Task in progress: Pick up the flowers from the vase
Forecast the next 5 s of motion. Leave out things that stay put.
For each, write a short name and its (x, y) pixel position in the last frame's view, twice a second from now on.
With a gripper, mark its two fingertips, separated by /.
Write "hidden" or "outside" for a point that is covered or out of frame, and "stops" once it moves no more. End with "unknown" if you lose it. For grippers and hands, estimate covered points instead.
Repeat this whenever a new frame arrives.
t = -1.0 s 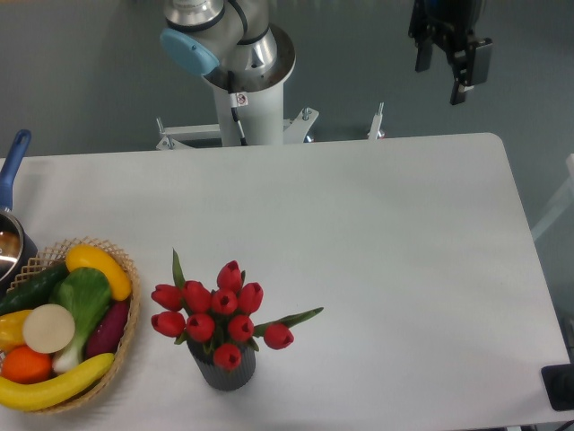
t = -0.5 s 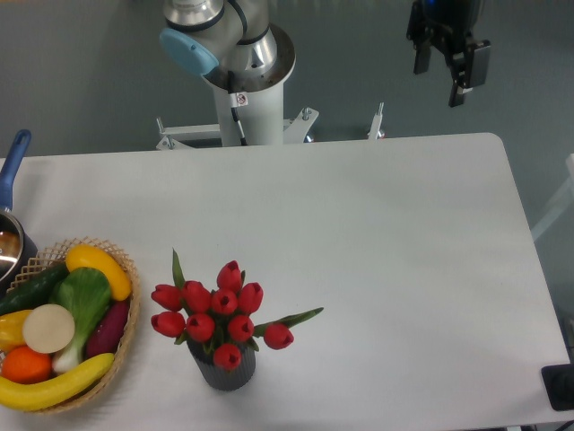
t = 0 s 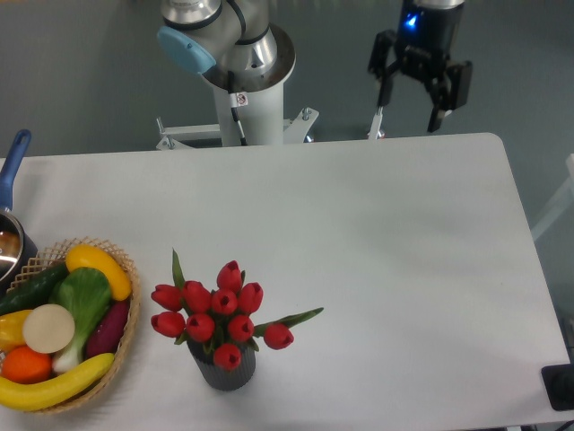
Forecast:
red tulip bouquet: (222, 317) (222, 317) (222, 317) (222, 317) (222, 317) (222, 317) (222, 317) (222, 317) (220, 318) (210, 317) (201, 317)
gripper: (429, 127)/(383, 103) (377, 168)/(326, 147) (336, 215)/(286, 188) (303, 259)/(258, 225) (278, 289)/(237, 251) (264, 321)/(226, 278) (259, 334)/(223, 290) (247, 340)/(215, 295) (237, 340)/(206, 294) (228, 340)/(204, 304) (224, 337)/(206, 309)

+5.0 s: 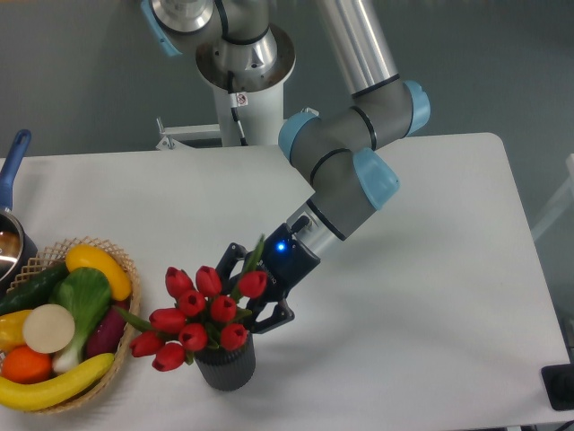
red tulip bouquet: (201, 317) (194, 321) (189, 329) (188, 331) (188, 329) (188, 320) (188, 307) (185, 294) (179, 281) (179, 268) (228, 264)
gripper: (224, 337)/(206, 309) (218, 331)/(207, 315) (215, 328)/(206, 314) (215, 325)/(207, 314) (215, 322)/(210, 315) (216, 313)/(210, 305) (219, 304)/(213, 296) (214, 297)/(208, 288) (206, 283)/(199, 274) (197, 266)/(189, 256) (257, 267)/(248, 258)

